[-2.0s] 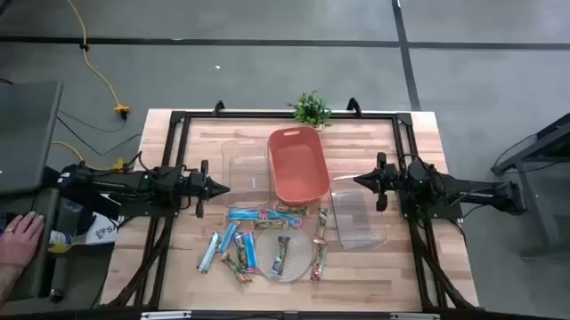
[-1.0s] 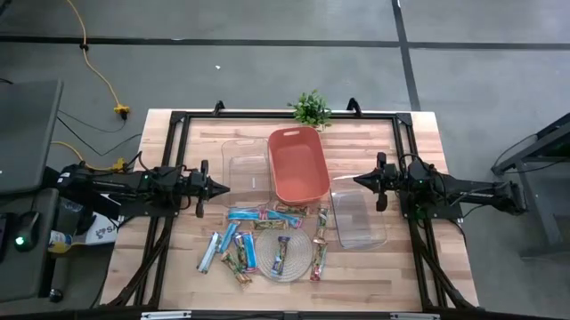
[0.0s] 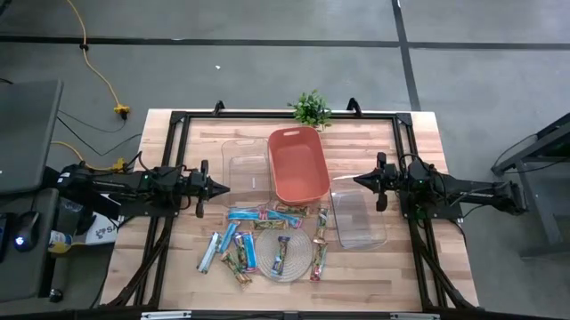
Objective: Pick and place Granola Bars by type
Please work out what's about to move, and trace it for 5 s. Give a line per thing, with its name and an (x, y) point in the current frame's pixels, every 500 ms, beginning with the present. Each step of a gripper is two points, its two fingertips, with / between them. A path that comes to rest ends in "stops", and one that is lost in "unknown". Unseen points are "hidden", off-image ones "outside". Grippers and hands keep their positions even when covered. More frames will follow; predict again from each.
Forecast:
robot's right gripper: (354, 179)/(354, 179) (354, 179)/(354, 179) (354, 179)/(354, 179) (354, 179)/(354, 179) (365, 167)/(365, 167) (376, 148)/(376, 148) (336, 212)/(336, 212) (325, 280)/(325, 280) (327, 292)/(327, 292) (321, 279)/(321, 279) (311, 266)/(314, 266)

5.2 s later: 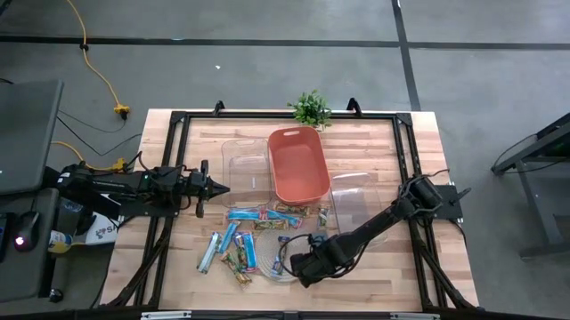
red-tipped granola bar: hidden hidden hidden (319, 263) hidden hidden hidden (348, 223) (363, 214) (361, 214) (358, 213)
robot's right gripper: (311, 265)/(319, 264) (312, 263)/(323, 262) (312, 257)/(322, 256) (316, 260)/(323, 260) (309, 267)/(313, 266) (294, 250)/(298, 249) (327, 220)/(331, 219) (372, 206)/(376, 204) (358, 208)/(361, 206) (354, 212)/(361, 208) (348, 204)/(356, 201)

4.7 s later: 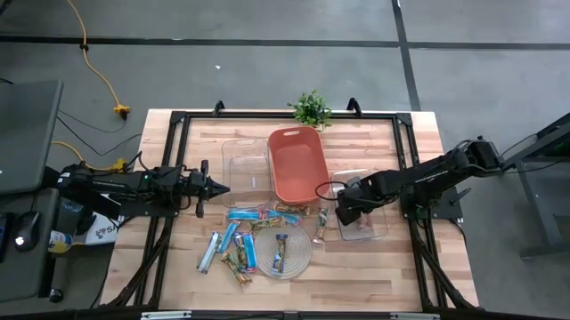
robot's right gripper: (351, 213)/(359, 208) (339, 193)/(347, 191) (313, 184)/(316, 180) (289, 222)/(291, 213) (287, 237)/(289, 226) (289, 234)/(292, 221) (286, 225)/(290, 213) (285, 225)/(289, 214) (285, 227)/(289, 215) (273, 228)/(277, 216) (274, 253)/(276, 240)

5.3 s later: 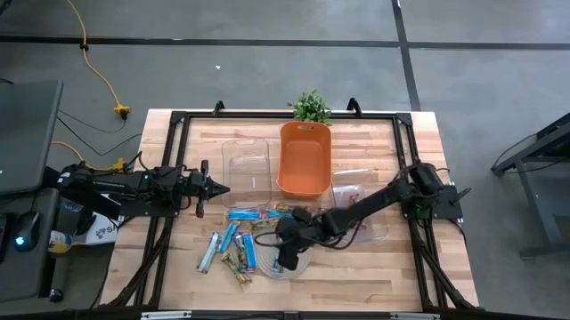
blue and pink granola bar: (281, 216) (281, 216) (281, 216) (281, 216) (280, 214) (279, 215) (279, 218) (279, 219) (279, 220) (279, 206) (290, 180)
robot's right gripper: (276, 248)/(280, 235) (284, 235)/(289, 223) (290, 231)/(295, 220) (289, 227)/(295, 215) (287, 230)/(293, 219) (287, 229)/(291, 223) (287, 231)/(290, 226) (288, 229)/(289, 226) (287, 232)/(288, 229) (280, 220)/(281, 218) (298, 191)/(301, 188)

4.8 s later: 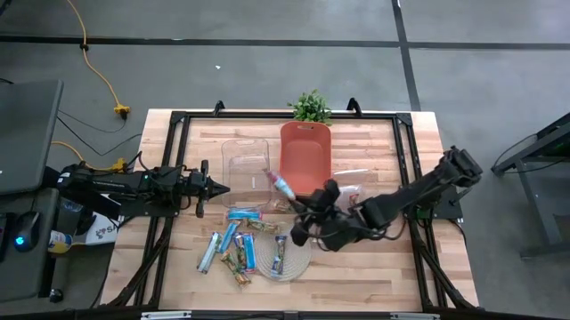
blue and pink granola bar: (281, 185) (304, 174) (322, 186) (346, 202) (349, 213) (345, 218) stops
robot's right gripper: (289, 199)/(291, 197) (311, 187)/(313, 186) (324, 198)/(325, 197) (367, 207)/(368, 207) (360, 220)/(361, 219) (353, 227)/(359, 224) (355, 220)/(366, 216) (350, 199)/(358, 195) (334, 188)/(338, 182) (330, 188)/(333, 178) (322, 199)/(324, 188)

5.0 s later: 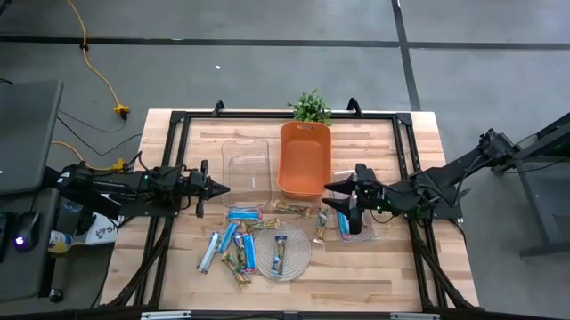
blue and pink granola bar: (343, 218) (343, 218) (343, 218) (343, 218) (343, 217) (343, 216) (344, 214) (346, 212) (350, 211) stops
robot's right gripper: (322, 199)/(324, 188) (322, 193)/(326, 182) (309, 185)/(314, 174) (283, 209)/(288, 197) (280, 250)/(288, 240) (307, 267)/(318, 264) (301, 250)/(311, 248) (308, 239)/(319, 237) (312, 228)/(323, 226) stops

